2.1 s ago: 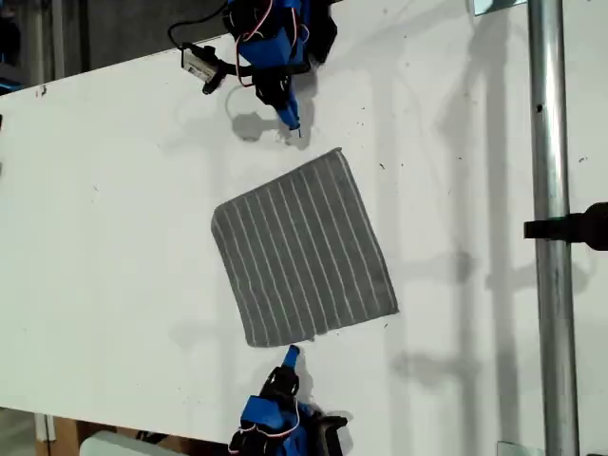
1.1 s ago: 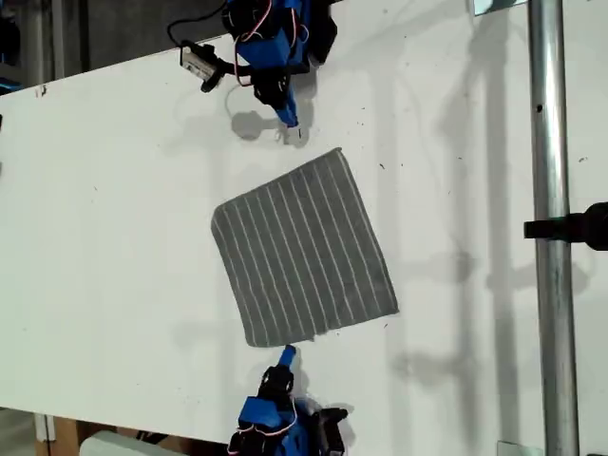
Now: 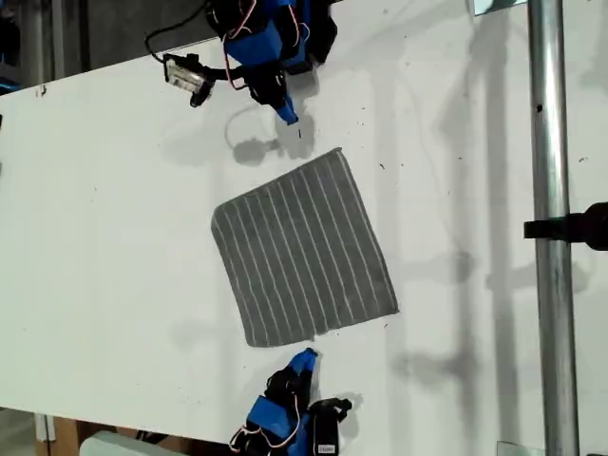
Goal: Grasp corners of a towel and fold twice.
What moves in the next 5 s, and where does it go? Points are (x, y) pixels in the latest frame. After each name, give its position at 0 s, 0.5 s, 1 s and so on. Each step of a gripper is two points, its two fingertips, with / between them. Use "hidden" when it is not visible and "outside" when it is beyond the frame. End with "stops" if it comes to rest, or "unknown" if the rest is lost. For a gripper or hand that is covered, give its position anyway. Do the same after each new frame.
gray striped towel: (303, 255) (303, 255) (303, 255) (303, 254) (300, 254) (300, 254) (303, 252) (316, 254) (330, 256) (304, 264) (278, 272)
robot's left gripper: (309, 347)/(309, 347) (330, 328)/(330, 331) (347, 320)/(335, 347) (350, 321)/(340, 347) (352, 323)/(343, 348) (367, 305)/(356, 331) (375, 293)/(371, 304) (376, 302)/(376, 303) (393, 317)/(392, 317) (336, 311)/(335, 312) (267, 335)/(266, 336)
robot's right gripper: (290, 122)/(290, 122) (306, 142)/(305, 141) (317, 142)/(294, 128) (321, 158)/(305, 147) (320, 168)/(320, 168) (320, 169)/(320, 169) (321, 171)/(320, 171) (322, 170)/(322, 170) (348, 159)/(348, 159) (288, 193)/(287, 192) (230, 225)/(230, 225)

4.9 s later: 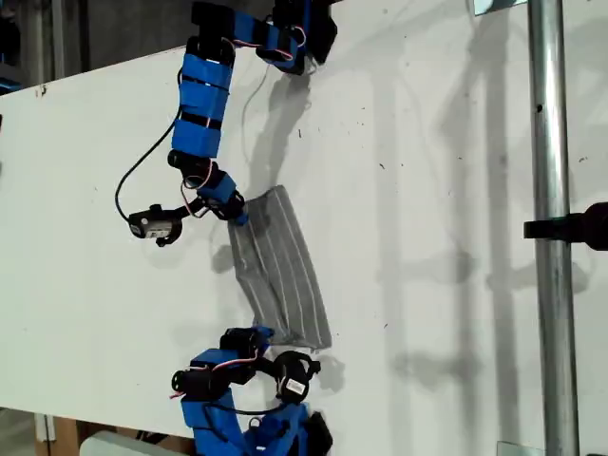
gray striped towel: (280, 271) (284, 271) (288, 271) (287, 270) (287, 269) (287, 269) (289, 276) (296, 230) (304, 209) (310, 197) (309, 198)
robot's left gripper: (273, 328)/(273, 329) (290, 326)/(290, 327) (314, 326)/(312, 337) (314, 353)/(314, 378) (328, 357)/(328, 358) (328, 358)/(328, 358) (330, 359)/(330, 359) (333, 361)/(333, 361) stops
robot's right gripper: (240, 221)/(240, 220) (254, 206)/(253, 206) (273, 203)/(271, 201) (266, 176)/(255, 159) (265, 134)/(264, 114) (255, 180)/(251, 156) (262, 222)/(257, 202) (282, 171)/(282, 171) (295, 130)/(295, 130) (287, 202)/(285, 189) (261, 181)/(261, 180)

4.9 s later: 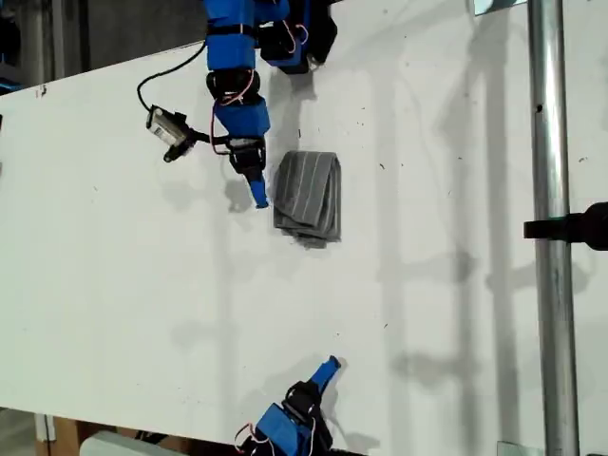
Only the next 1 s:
robot's right gripper: (258, 203)/(259, 198) (283, 131)/(283, 131) (281, 122)/(284, 112)

